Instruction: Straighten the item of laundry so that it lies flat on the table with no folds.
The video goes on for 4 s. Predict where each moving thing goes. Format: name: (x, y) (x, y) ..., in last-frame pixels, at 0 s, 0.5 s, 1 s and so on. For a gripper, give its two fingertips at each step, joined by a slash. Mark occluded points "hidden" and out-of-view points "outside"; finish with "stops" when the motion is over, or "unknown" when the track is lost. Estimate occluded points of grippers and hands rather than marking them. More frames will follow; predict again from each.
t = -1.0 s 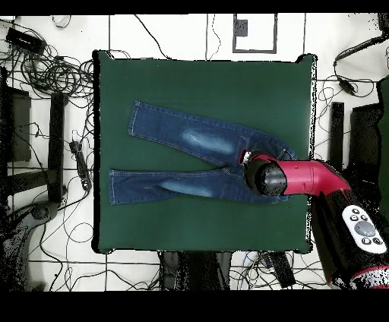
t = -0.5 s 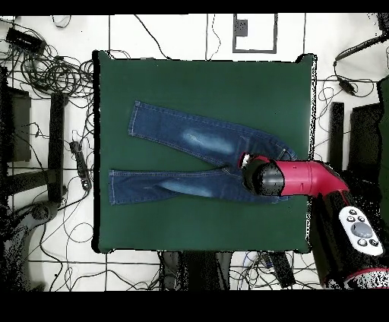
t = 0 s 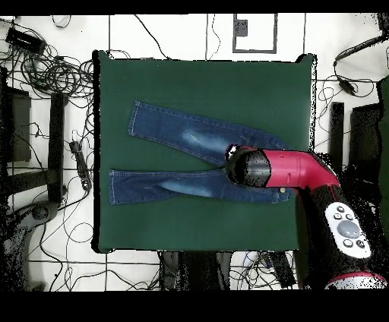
gripper: (233, 150)/(245, 155) (205, 152)/(216, 157) (182, 153)/(192, 159) (173, 152)/(182, 159) (169, 150)/(177, 158) (161, 145)/(170, 153) (175, 134)/(184, 144) (241, 141)/(250, 152) (290, 159)/(299, 169)

